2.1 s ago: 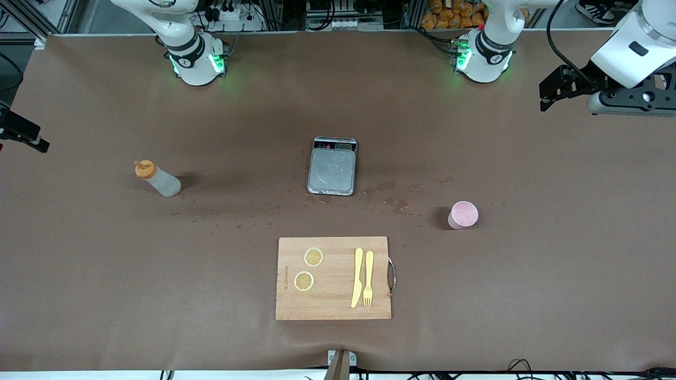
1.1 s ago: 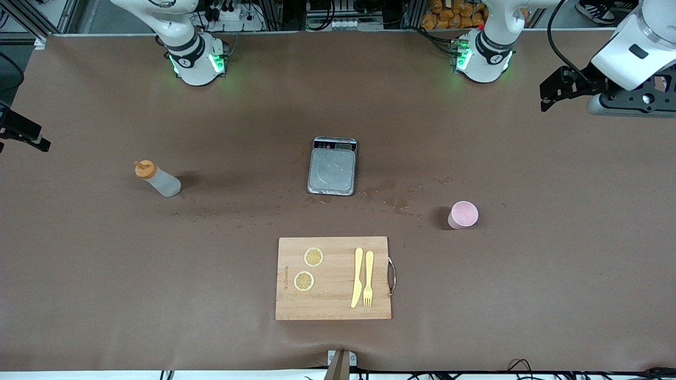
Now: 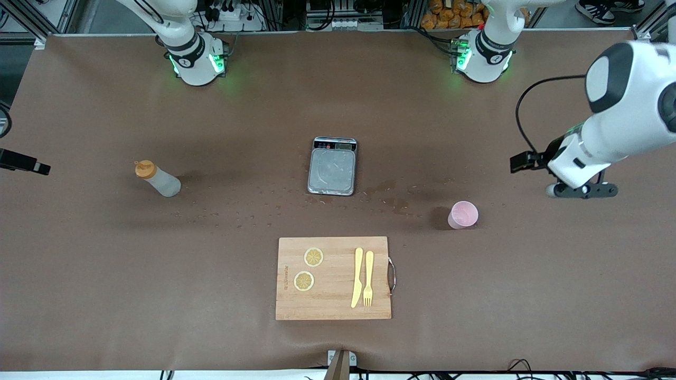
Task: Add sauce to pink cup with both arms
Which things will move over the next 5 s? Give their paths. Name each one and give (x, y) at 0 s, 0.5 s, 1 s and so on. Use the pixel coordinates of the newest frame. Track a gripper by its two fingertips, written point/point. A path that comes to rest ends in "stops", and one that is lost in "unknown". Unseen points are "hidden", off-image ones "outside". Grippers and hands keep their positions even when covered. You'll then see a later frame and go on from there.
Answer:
pink cup: (463, 215) (463, 215) (463, 215) (463, 215) (463, 215) (462, 215) (461, 215) (463, 216) (470, 216) (465, 212) (441, 204)
robot's left gripper: (513, 170)/(547, 170) (496, 195)/(526, 194) (478, 206)/(506, 205) (468, 214)/(494, 211) (462, 215)/(487, 213) (464, 215)/(472, 215) (468, 215)/(469, 215) (471, 219)/(472, 219) (479, 217)/(480, 217) (478, 214)/(479, 214) (448, 204)/(449, 204)
robot's right gripper: (16, 167)/(47, 171) (32, 143)/(54, 162) (54, 145)/(71, 169) (81, 152)/(91, 180) (96, 155)/(103, 184) (114, 159)/(120, 187) (127, 160)/(132, 188) (138, 165)/(143, 191) (148, 169)/(151, 194) (157, 166)/(161, 191) (161, 166)/(165, 190)

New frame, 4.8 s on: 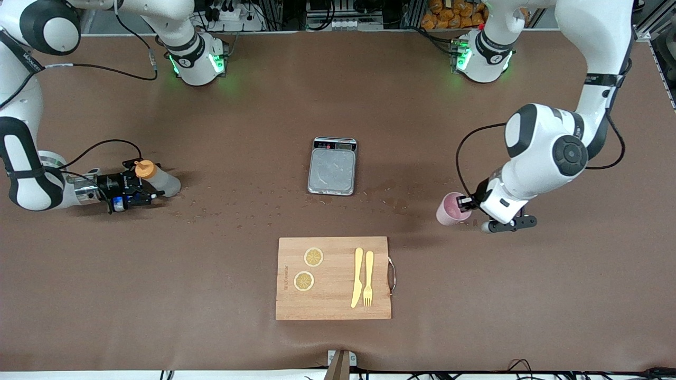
pink cup: (453, 209) (422, 196) (391, 182) (361, 166) (342, 163) (327, 163) stops
sauce bottle with orange cap: (159, 179) (159, 178) (159, 179) (157, 182) (153, 186) (154, 189) (163, 191) (180, 187) (198, 182) (217, 176) (237, 169)
robot's left gripper: (463, 209)/(464, 209) (429, 196)/(430, 196) (392, 177)/(393, 177) (365, 162)/(366, 162) (350, 161)/(351, 161) (334, 158)/(335, 158) (329, 165)/(338, 161) (325, 169)/(351, 160) (365, 175)/(395, 166) (425, 182)/(459, 176) (462, 172)/(499, 170)
robot's right gripper: (160, 166)/(164, 191) (164, 169)/(167, 188) (164, 171)/(166, 186) (163, 175)/(165, 190) (158, 180)/(161, 195) (158, 183)/(161, 199) (166, 185)/(169, 202) (176, 180)/(180, 198) (196, 177)/(199, 195) (209, 169)/(211, 188) (228, 161)/(229, 179)

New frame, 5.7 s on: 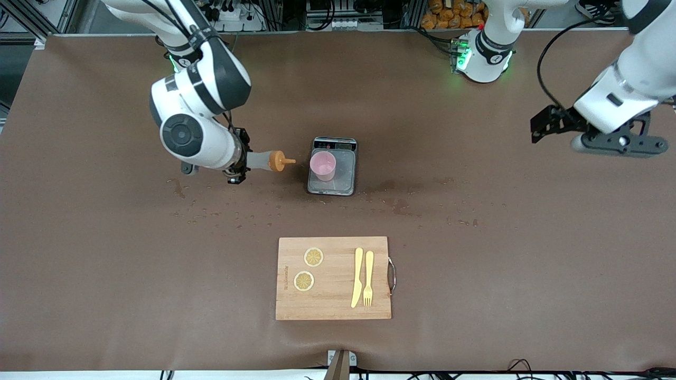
sauce bottle with orange cap: (263, 160) (274, 153) (275, 151) (275, 154) (275, 155) (276, 155) (270, 157) (263, 159) (231, 159) (189, 159) (160, 160)
robot's left gripper: (535, 139)/(578, 143) (553, 115)/(600, 121) (543, 113)/(589, 116) (546, 116)/(592, 118) (546, 119)/(592, 121) stops
robot's right gripper: (249, 152)/(247, 168) (256, 143)/(254, 159) (262, 138)/(259, 153) (263, 145)/(259, 160) (263, 145)/(260, 159) (264, 146)/(261, 158) (262, 147)/(259, 160) (247, 150)/(244, 164) (223, 151)/(222, 166) (179, 151)/(182, 166) (151, 154)/(156, 168)

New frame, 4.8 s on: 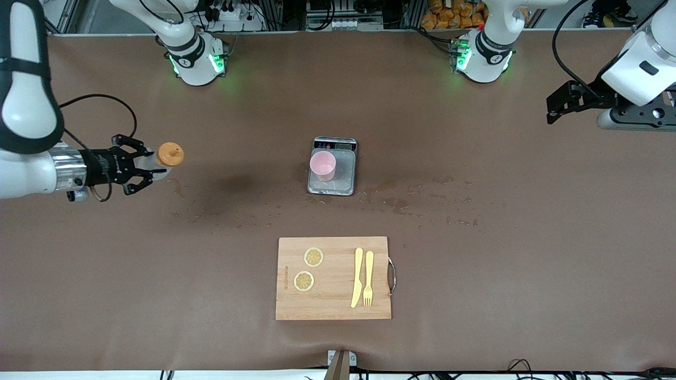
sauce bottle with orange cap: (164, 159) (154, 162) (154, 165) (161, 165) (161, 170) stops
robot's right gripper: (162, 154)/(165, 169) (147, 156)/(152, 169) (157, 159)/(161, 170) (165, 160)/(170, 171) (163, 163)/(168, 177) (152, 165)/(161, 188) (113, 167)/(125, 190) (86, 169)/(99, 190) (90, 154)/(113, 171) (85, 128)/(117, 140) (68, 142)/(105, 148)

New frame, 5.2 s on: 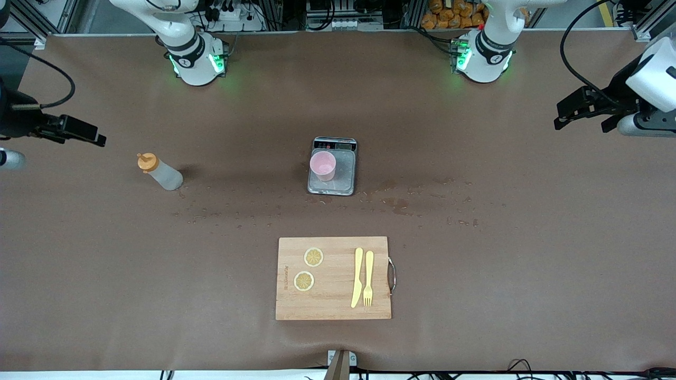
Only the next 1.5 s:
robot's right gripper: (67, 140)/(104, 142) (64, 138)/(101, 140) (52, 149)/(93, 147) (45, 154)/(87, 151)

